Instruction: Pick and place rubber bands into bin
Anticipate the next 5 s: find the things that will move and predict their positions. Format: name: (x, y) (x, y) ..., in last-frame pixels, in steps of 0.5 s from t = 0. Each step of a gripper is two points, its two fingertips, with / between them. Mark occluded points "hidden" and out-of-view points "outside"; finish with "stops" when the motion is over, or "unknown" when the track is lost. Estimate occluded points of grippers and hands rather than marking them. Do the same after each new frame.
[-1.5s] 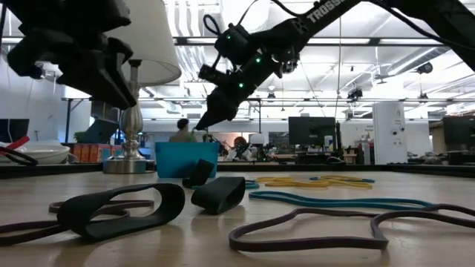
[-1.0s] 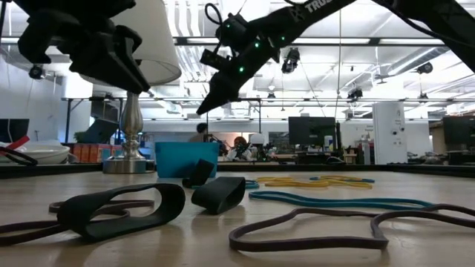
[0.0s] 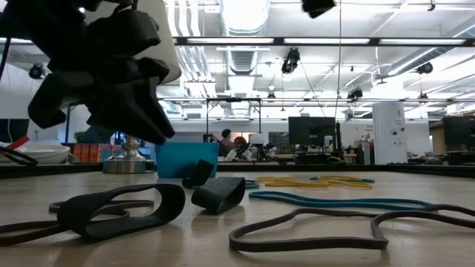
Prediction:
small wide black rubber band: (198, 174) (198, 173) (199, 172) (199, 138) (196, 97) (190, 113) hidden hidden hidden hidden hidden
robot's left gripper: (170, 133)/(164, 139) (193, 150)/(189, 156) (200, 167)/(198, 174) (203, 140)/(203, 140) (201, 89)/(201, 89) (193, 107)/(194, 109) (192, 107)/(196, 112) (194, 93)/(193, 97) (183, 52)/(179, 52) (170, 25)/(163, 22) (170, 23)/(163, 20)
robot's right gripper: outside/(305, 10) (356, 17)/(336, 24) (357, 12)/(337, 20) (356, 19)/(337, 26) (348, 36)/(331, 42) (348, 36)/(332, 42) (351, 41)/(334, 48) (314, 111)/(305, 107) (279, 159)/(273, 156) (279, 176)/(275, 173) (284, 184)/(281, 182)

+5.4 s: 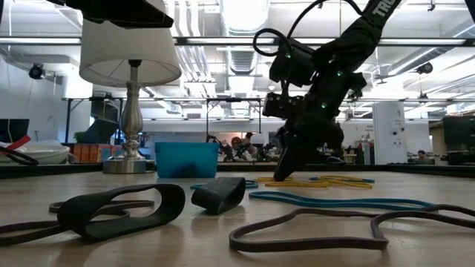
yellow rubber band: (275, 179) (264, 165) (245, 115) (214, 90) (195, 137) hidden hidden hidden hidden hidden hidden
robot's left gripper: (170, 22)/(163, 18) (163, 6)/(153, 1) outside outside outside outside (137, 26)/(123, 21) (140, 63)/(120, 62) (148, 139)/(120, 149) (131, 171)/(110, 179) (122, 188)/(105, 196)
robot's right gripper: (281, 188)/(281, 188) (266, 154)/(266, 154) (234, 83)/(234, 83) (203, 64)/(203, 64) (194, 127)/(194, 127) (193, 127)/(194, 129) (215, 92)/(213, 98) (283, 15)/(272, 25) (373, 7)/(357, 15) (391, 26)/(373, 32) (390, 25)/(374, 32)

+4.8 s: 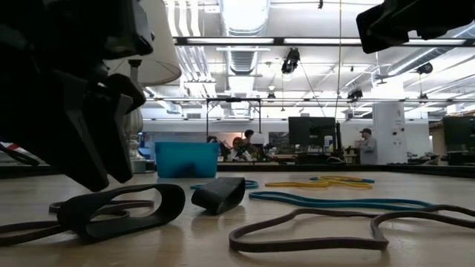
long purple rubber band: (73, 219) (73, 219) (73, 218) (74, 216) (74, 216) (81, 214) (102, 195) (146, 147) (179, 106) (189, 96) (193, 115)
robot's left gripper: (127, 177)/(108, 184) (121, 194)/(103, 201) (118, 199)/(104, 204) (108, 203)/(107, 203) (108, 203)/(107, 203) (130, 185)/(130, 185) (161, 154)/(161, 154) (177, 92)/(177, 92) (178, 48)/(178, 48) (186, 53)/(186, 53) (196, 81)/(196, 81)
robot's right gripper: (390, 25)/(373, 31) (390, 26)/(375, 32) (390, 27)/(375, 33) (391, 32)/(379, 37) (391, 35)/(380, 40) (392, 36)/(380, 41) (392, 38)/(381, 43) (392, 40)/(381, 45) (392, 41)/(382, 45) (392, 39)/(381, 44) (392, 44)/(382, 47)

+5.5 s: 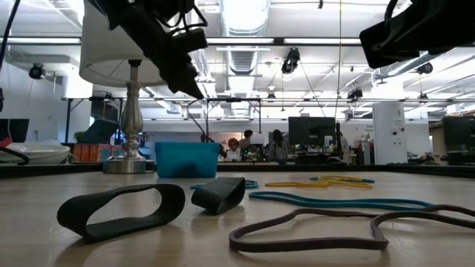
yellow rubber band: (344, 182) (344, 182) (344, 182) (344, 182) (344, 182) (344, 182) (344, 182) (343, 174) (341, 165) (303, 134) (252, 73)
robot's left gripper: (199, 93)/(199, 93) (198, 96)/(201, 100) (198, 77)/(196, 79) (187, 62)/(181, 63) (186, 62)/(180, 63) (186, 64)/(180, 64) (186, 63)/(180, 64) (186, 64)/(180, 64) (186, 64)/(180, 64) (186, 63)/(180, 63) (181, 70)/(176, 72)
robot's right gripper: (394, 49)/(384, 52) (396, 54)/(385, 58) (373, 96)/(364, 98) (330, 148)/(324, 147) (349, 173)/(340, 173) (356, 188)/(346, 186) (349, 194)/(346, 193) (346, 179)/(346, 179) (331, 149)/(331, 149) (293, 92)/(293, 92) (247, 34)/(247, 34)

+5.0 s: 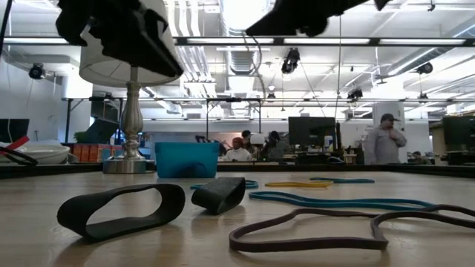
yellow rubber band: (252, 73) (222, 96) (197, 125) hidden hidden hidden hidden hidden hidden hidden hidden
robot's left gripper: (181, 70)/(176, 72) (135, 103)/(130, 105) (121, 115)/(116, 117) (122, 115)/(117, 117) (128, 112)/(123, 113) (149, 95)/(143, 94) (188, 78)/(180, 81) (205, 123)/(199, 130) (210, 161)/(208, 163) (230, 171)/(230, 174) (216, 184)/(217, 187)
robot's right gripper: (247, 34)/(247, 34) (220, 60)/(220, 60) (190, 101)/(190, 101) (196, 129)/(197, 130) (211, 119)/(213, 121) (270, 76)/(266, 80) (345, 66)/(339, 71) (357, 70)/(351, 74) stops

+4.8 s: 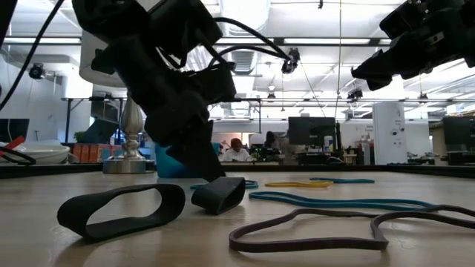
teal rubber band: (225, 185) (223, 185) (219, 185) (214, 185) (212, 185) (212, 185) (212, 185) (212, 185) (210, 183) (209, 184) (200, 183)
robot's left gripper: (221, 181)/(222, 183) (210, 188)/(210, 190) (197, 184)/(197, 184) (200, 135)/(200, 135) (196, 127)/(196, 127) (201, 140)/(200, 140) (208, 165)/(203, 168) (207, 182)/(203, 184) (202, 192)/(201, 193) (193, 195)/(193, 195) (181, 198)/(181, 198)

